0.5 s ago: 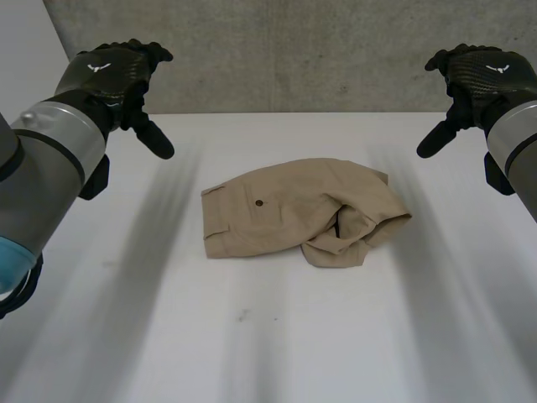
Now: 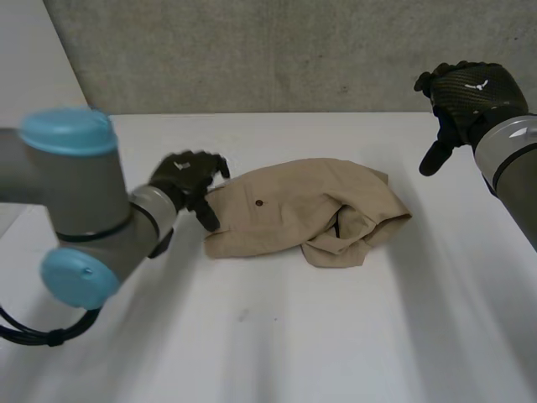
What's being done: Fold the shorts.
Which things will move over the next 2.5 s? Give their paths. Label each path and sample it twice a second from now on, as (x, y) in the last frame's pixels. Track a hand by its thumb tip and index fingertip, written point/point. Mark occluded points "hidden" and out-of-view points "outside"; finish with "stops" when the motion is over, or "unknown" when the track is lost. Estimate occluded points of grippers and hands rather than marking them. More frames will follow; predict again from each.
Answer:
khaki shorts: (307, 210) (307, 210) (172, 152) (274, 255) stops
left gloved robot hand: (214, 227)/(227, 175) (223, 241)/(230, 216) (123, 55)/(126, 42) (362, 288)/(404, 232) (229, 204)/(247, 142) (159, 218)/(169, 170)
right gloved robot hand: (425, 171)/(416, 88) (417, 190)/(407, 113) (405, 192)/(393, 116) (451, 161)/(444, 79) (368, 200)/(349, 134) (311, 217)/(294, 165)

